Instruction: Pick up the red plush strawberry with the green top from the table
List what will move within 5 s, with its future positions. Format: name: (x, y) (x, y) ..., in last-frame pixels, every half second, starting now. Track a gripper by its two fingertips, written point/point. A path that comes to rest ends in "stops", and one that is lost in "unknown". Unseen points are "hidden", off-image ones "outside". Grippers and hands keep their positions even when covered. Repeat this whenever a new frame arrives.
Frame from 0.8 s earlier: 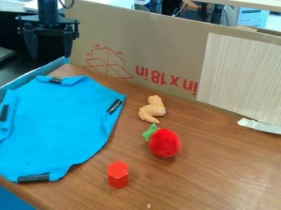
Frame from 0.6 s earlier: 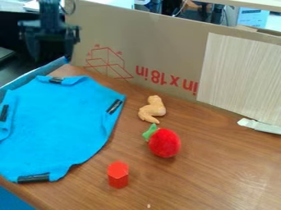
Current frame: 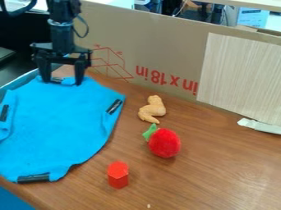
red plush strawberry with green top: (163, 142) (163, 142) (163, 142) (163, 142) (163, 142) (163, 142) (162, 142) (143, 133) (116, 115) (84, 87) (76, 78)
black robot gripper: (47, 82)/(79, 85) (76, 100)/(109, 100) (107, 119)/(139, 116) (123, 130)/(155, 121) (137, 139)/(168, 125) (146, 143)/(177, 130) (150, 149)/(173, 138) (130, 139)/(152, 129) (103, 121)/(124, 111) (72, 93)/(92, 83) (65, 83)/(84, 73)

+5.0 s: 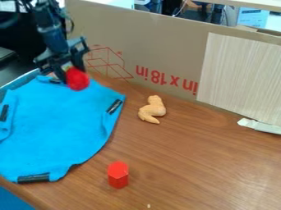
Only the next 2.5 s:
red plush strawberry with green top: (76, 78) (90, 89) (89, 88) (88, 91) (71, 86) (54, 80)
black robot gripper: (65, 83)/(84, 73) (81, 94)/(97, 85) (79, 94)/(96, 85) (78, 96)/(95, 87) (61, 92)/(78, 83) (45, 85)/(61, 76)

